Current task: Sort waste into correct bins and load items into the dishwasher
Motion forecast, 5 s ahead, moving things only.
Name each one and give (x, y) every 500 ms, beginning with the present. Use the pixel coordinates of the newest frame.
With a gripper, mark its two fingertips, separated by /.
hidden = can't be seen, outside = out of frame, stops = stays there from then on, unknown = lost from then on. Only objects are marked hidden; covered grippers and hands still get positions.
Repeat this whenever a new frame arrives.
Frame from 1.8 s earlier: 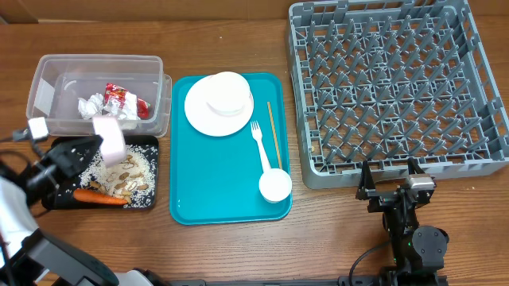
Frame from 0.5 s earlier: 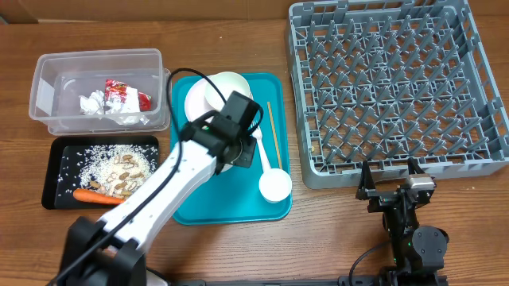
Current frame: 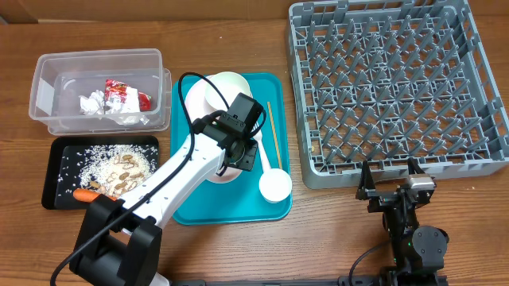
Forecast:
robot's left gripper: (228, 154)/(245, 157) (231, 132)/(254, 136) (228, 141)/(267, 149) (227, 142)/(267, 150) (228, 144)/(268, 151) (230, 141)/(270, 147) (238, 153)/(260, 156) (248, 176)/(265, 178) (248, 178)/(266, 181) (252, 179)/(264, 181) (260, 178)/(261, 178)
robot's right gripper: (364, 162)/(407, 159) (364, 162)/(407, 159) (365, 162)/(407, 159) (364, 162)/(407, 159) (361, 162)/(398, 159) (366, 162)/(403, 160) (372, 149)/(411, 153) (370, 155)/(408, 159) stops

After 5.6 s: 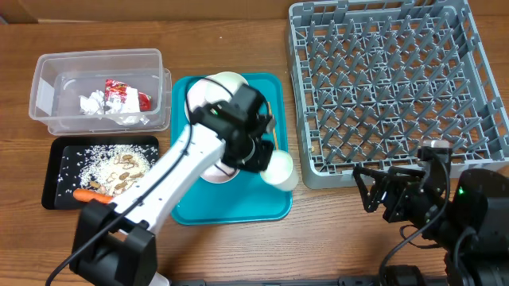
white cup: (279, 171) (253, 124) (247, 129) (267, 144) (274, 146) (274, 145) (274, 144) stops
robot's left gripper: (265, 163)/(265, 163) (235, 121)/(235, 121) (230, 117)/(230, 117) (254, 128)/(254, 128) (262, 130)/(262, 130) (262, 128)/(262, 128) stops
robot's right gripper: (353, 171)/(386, 169) (324, 181)/(344, 166) (314, 170)/(313, 153) (314, 169)/(308, 144) (315, 168)/(308, 140) (312, 161)/(303, 129) (300, 172)/(287, 135) (293, 176)/(279, 138) (288, 175)/(274, 135) (283, 170)/(268, 130) (273, 166)/(264, 133)

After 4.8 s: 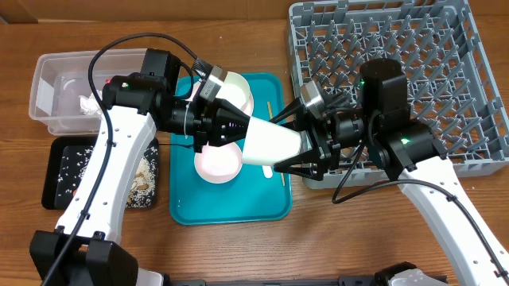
white cup: (271, 142) (271, 141) (268, 139) (265, 138) (262, 136) (261, 134) (263, 138) (277, 105) (305, 94) (357, 92) hidden
robot's left gripper: (261, 127)/(261, 127) (259, 125)/(259, 125) (259, 125)/(259, 126) (251, 117)/(249, 124) (246, 116)/(245, 122) (242, 115)/(242, 123) (218, 105)/(220, 113) (219, 107)/(220, 114) (218, 111)/(220, 117) (213, 118)/(218, 124) (211, 116)/(224, 131)
robot's right gripper: (275, 169)/(264, 131) (272, 163)/(263, 131) (271, 160)/(263, 130) (266, 160)/(259, 131) (265, 158)/(259, 131) (265, 156)/(259, 128) (267, 159)/(259, 132) (277, 124)/(279, 103) (300, 104)/(318, 100) (350, 102)/(378, 105) (361, 112)/(388, 117)

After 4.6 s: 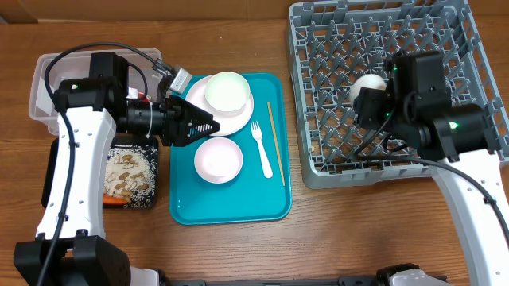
white cup: (368, 91) hidden (385, 119) (383, 126) (379, 132) (376, 132) (376, 132) (370, 133) stops
robot's left gripper: (212, 118)/(219, 126) (211, 116)/(224, 131) (211, 116)/(224, 131) (205, 119)/(222, 134) (204, 120)/(222, 135) (204, 121)/(222, 134) (204, 121)/(222, 134) (204, 121)/(222, 134) (204, 121)/(222, 134) (195, 124)/(219, 133) (168, 132)/(192, 127)
robot's right gripper: (357, 105)/(385, 109) (368, 113)/(395, 119) (379, 116)/(404, 125) (375, 124)/(399, 132) (370, 130)/(394, 138) (367, 130)/(391, 138) (367, 130)/(390, 138) (361, 131)/(388, 140) (363, 119)/(399, 132) (356, 118)/(393, 132) (334, 122)/(371, 132)

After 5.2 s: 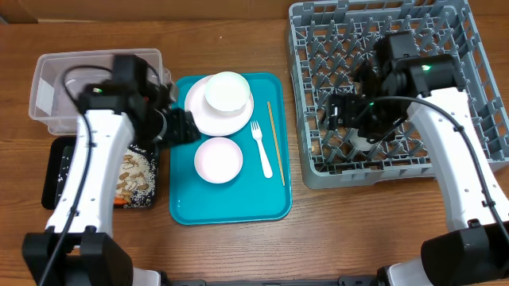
pink bowl: (219, 160) (219, 160) (219, 160) (219, 163) (221, 160) (236, 148) (250, 147) (252, 147) stops
robot's left gripper: (177, 144)/(200, 138) (190, 168)/(212, 162) (187, 173)/(209, 166) (195, 175)/(201, 172) (196, 172)/(196, 172) (215, 156)/(215, 155) (229, 153)/(229, 153) stops
robot's right gripper: (320, 127)/(357, 134) (313, 131)/(351, 135) (311, 134)/(349, 138) (311, 133)/(349, 137) (311, 136)/(347, 139) (291, 145)/(314, 142) (294, 145)/(307, 142) (277, 144)/(290, 140) (270, 143)/(283, 139) (272, 143)/(279, 141) (279, 144)/(279, 144)

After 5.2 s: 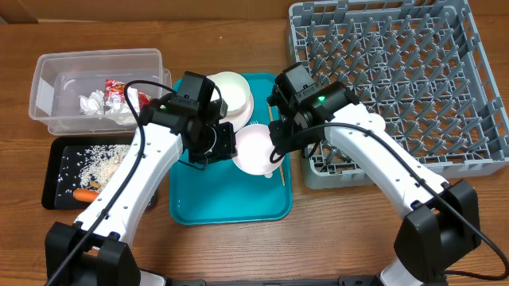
pink bowl: (257, 149) (257, 145) (259, 104) (288, 39) (310, 3) (328, 8) (346, 13) (345, 16) (339, 18) stops
robot's left gripper: (231, 154)/(235, 153) (232, 144)/(248, 141) (218, 118)/(255, 114) (212, 116)/(250, 113) stops
robot's right gripper: (279, 145)/(279, 145) (278, 142)/(278, 142) (279, 100)/(279, 100) (315, 26)/(315, 26) outside outside (380, 4)/(380, 4) (367, 11)/(367, 11) (367, 12)/(368, 12) (365, 15)/(367, 14) (361, 22)/(363, 21)

